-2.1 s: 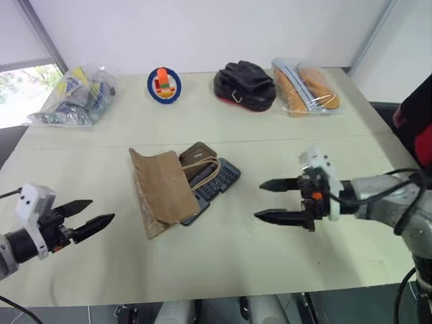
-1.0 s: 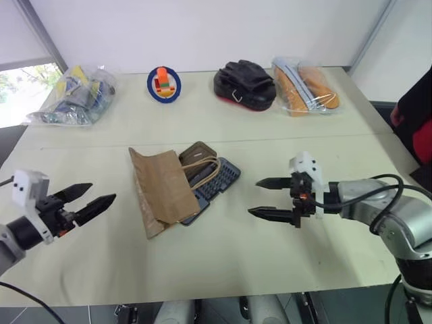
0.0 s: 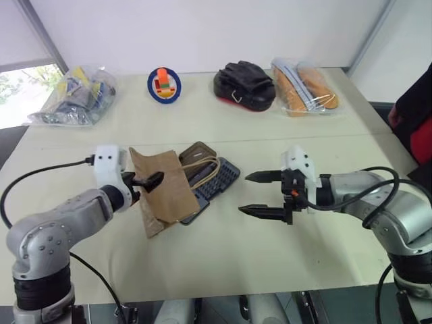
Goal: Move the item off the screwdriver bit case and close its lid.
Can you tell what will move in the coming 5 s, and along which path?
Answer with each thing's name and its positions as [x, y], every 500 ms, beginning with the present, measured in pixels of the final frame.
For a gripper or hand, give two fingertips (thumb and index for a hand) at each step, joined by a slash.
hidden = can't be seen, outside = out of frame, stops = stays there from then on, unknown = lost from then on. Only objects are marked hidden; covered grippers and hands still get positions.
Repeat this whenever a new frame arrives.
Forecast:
brown paper bag: [167, 190] [157, 161] [41, 174] [58, 186] [57, 190] [57, 190] [57, 188] stops
screwdriver bit case: [193, 182] [193, 182] [196, 182] [196, 182] [193, 182] [193, 182] [195, 182] [195, 192] [195, 202] [205, 203] [208, 199]
left gripper: [140, 175]/[163, 173] [135, 155]/[142, 150] [18, 169]/[21, 165] [49, 171]/[56, 168] [57, 145]/[85, 147] [149, 147]/[165, 164] [166, 163]/[173, 174] [176, 166]/[182, 173] [186, 170]/[190, 172] [194, 170]/[197, 172] [195, 161]/[198, 173]
right gripper: [244, 178]/[238, 209] [244, 178]/[237, 209] [245, 176]/[237, 204] [243, 176]/[235, 205] [246, 178]/[238, 205] [243, 167]/[233, 194] [248, 167]/[236, 193] [249, 172]/[238, 199] [251, 177]/[240, 205] stops

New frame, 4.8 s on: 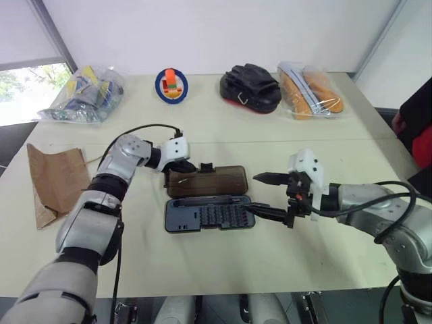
brown paper bag: [59, 186] [59, 186] [53, 189] [55, 191] [56, 192] [57, 193] [53, 195] [50, 196] [49, 196] [49, 194] [53, 190]
screwdriver bit case: [209, 199] [207, 199] [203, 200] [203, 201] [203, 201] [203, 201] [201, 198] [199, 196] [198, 194] [198, 193] [200, 202]
left gripper: [194, 167]/[197, 169] [195, 153]/[200, 178] [157, 154]/[168, 163] [163, 178]/[171, 183] [170, 202]/[175, 203] [171, 212]/[174, 210] [157, 187]/[160, 185] [143, 163]/[146, 161] [138, 159]/[141, 157] [164, 169]/[166, 168] [175, 173]/[177, 172]
right gripper: [252, 178]/[242, 206] [252, 178]/[241, 207] [255, 169]/[242, 193] [242, 170]/[233, 187] [229, 172]/[224, 180] [221, 171]/[219, 174] [222, 167]/[221, 170] [223, 163]/[224, 167] [224, 157]/[222, 168] [224, 144]/[215, 174] [232, 147]/[222, 178]
human hand: [401, 127]/[396, 133] [404, 128]/[400, 134] outside outside outside outside outside [402, 98]/[395, 99] [414, 99]/[408, 102] outside outside

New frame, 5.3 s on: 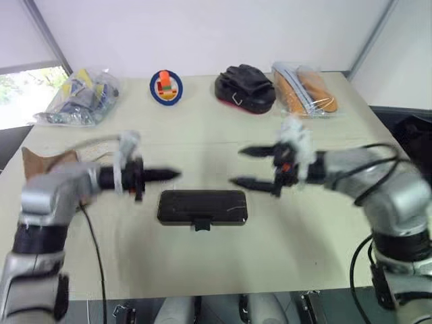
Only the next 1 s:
left gripper: [179, 175]/[182, 173] [187, 164]/[190, 163] [203, 183]/[206, 182]
right gripper: [238, 151]/[228, 180] [209, 212]/[211, 218] [196, 223]/[198, 228]

